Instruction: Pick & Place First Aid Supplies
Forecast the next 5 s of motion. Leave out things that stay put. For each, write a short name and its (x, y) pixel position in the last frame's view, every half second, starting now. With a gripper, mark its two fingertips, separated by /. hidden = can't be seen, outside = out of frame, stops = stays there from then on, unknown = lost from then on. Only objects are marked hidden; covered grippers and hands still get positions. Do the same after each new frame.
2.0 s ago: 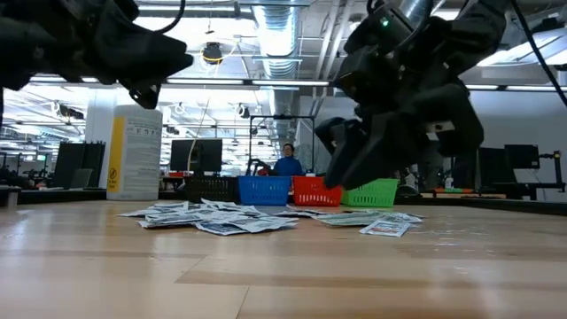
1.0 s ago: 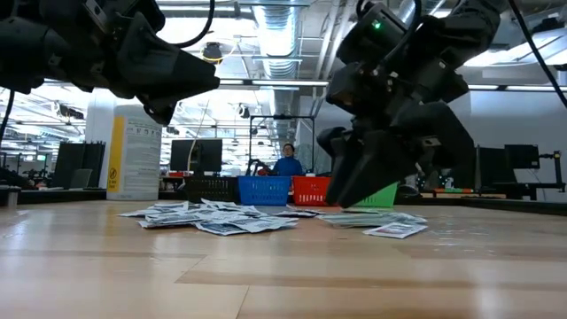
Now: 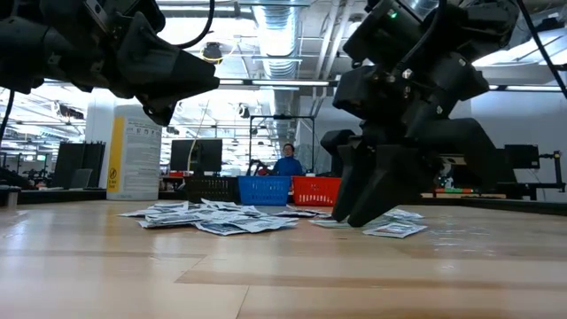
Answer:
white and green gauze packet: (347, 219) (350, 217) (353, 216) (353, 217) (353, 218) (355, 217) (353, 215) (349, 214) (346, 213) (343, 176) (343, 154)
white and green gauze packet: (353, 222) (355, 221) (357, 220) (357, 220) (357, 221) (358, 220) (357, 220) (355, 219) (353, 218) (348, 181) (348, 160)
robot's right gripper: (363, 250)/(347, 242) (360, 214)/(344, 208) (343, 209)/(330, 203) (348, 243)/(335, 236) (349, 244)/(347, 244) (344, 217)/(343, 217) (345, 217)/(334, 212) (346, 250)/(336, 246) (342, 249)/(341, 249) (322, 166)/(322, 166) (323, 151)/(323, 151)

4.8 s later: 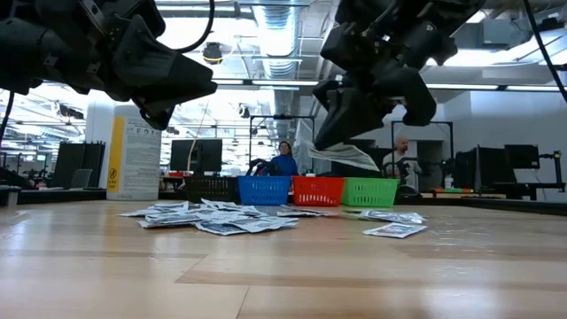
white and green gauze packet: (341, 153) (346, 156) (351, 158) (340, 200) (338, 211) stops
white and green gauze packet: (346, 159) (351, 161) (356, 163) (355, 205) (354, 215) stops
robot's right gripper: (318, 146)/(318, 146) (331, 155)/(331, 155) (332, 153)/(332, 153) (333, 152)/(328, 153) (339, 144)/(331, 145) (319, 181)/(313, 180) (320, 179)/(307, 175) (328, 186)/(314, 183) (327, 201)/(313, 196) (327, 224)/(314, 217) (327, 224)/(320, 220)

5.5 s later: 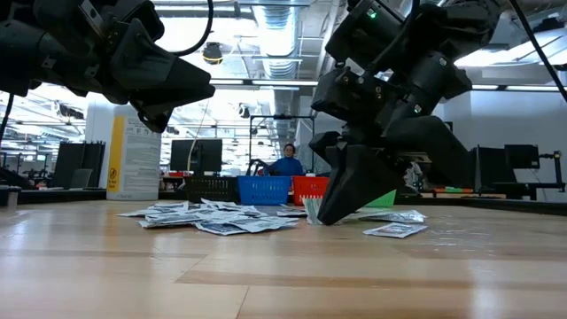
white and green gauze packet: (339, 210) (334, 207) (322, 188) (321, 132) (319, 128) (316, 140) (317, 154) hidden hidden hidden hidden
robot's right gripper: (325, 222)/(324, 222) (324, 212)/(324, 212) (319, 197)/(319, 197) (313, 132)/(313, 132) (310, 137)/(310, 137) (308, 143)/(308, 143) (307, 148)/(306, 146) (311, 161)/(310, 159) (332, 189)/(327, 187) (353, 193)/(344, 191) (345, 236)/(332, 231)

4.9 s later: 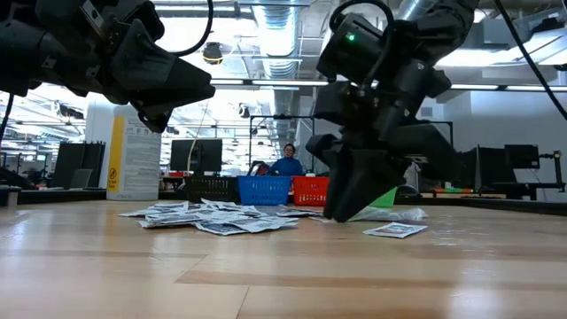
white and green gauze packet: (350, 215) (349, 215) (348, 215) (345, 201) (339, 178) (322, 139) (302, 119) (313, 142) (319, 166) hidden hidden
robot's right gripper: (343, 231)/(333, 227) (344, 236)/(326, 229) (345, 237)/(334, 233) (342, 236)/(337, 235) (339, 210)/(338, 210) (312, 136)/(312, 136) (292, 114)/(292, 114) (303, 147)/(303, 147) (307, 163)/(307, 163) (305, 163)/(310, 162) (282, 162)/(284, 160)

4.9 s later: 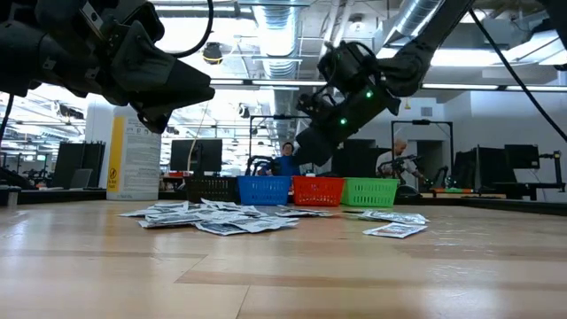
long white wrapped dressing: (389, 215) (389, 215) (389, 215) (389, 215) (388, 215) (386, 215) (384, 214) (384, 209) (367, 194) (329, 158) (306, 152)
white and blue packet: (406, 218) (406, 218) (406, 218) (406, 218) (405, 218) (405, 218) (404, 218) (420, 218) (421, 215) (423, 222) (423, 222)
robot's right gripper: (288, 164)/(291, 161) (301, 176)/(300, 172) (345, 183)/(341, 182) (349, 193)/(343, 190) (365, 206)/(354, 202) (359, 203)/(351, 200) (363, 249)/(354, 242) (355, 213)/(350, 211) (338, 194)/(333, 193) (300, 151)/(296, 151) (280, 143)/(281, 142)

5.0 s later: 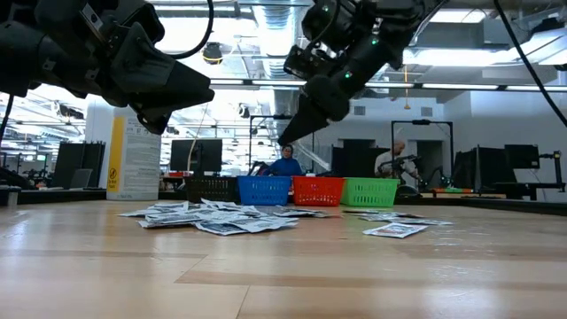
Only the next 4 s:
long white wrapped dressing: (306, 152) (311, 149) (315, 146) (311, 157) (311, 175) hidden hidden hidden hidden
robot's right gripper: (280, 143)/(281, 142) (285, 124)/(289, 124) (299, 136)/(303, 136) (296, 139)/(305, 139) (298, 149)/(308, 149) (286, 159)/(288, 155) (333, 188)/(320, 183) (338, 236)/(328, 229) (340, 242)/(336, 239)

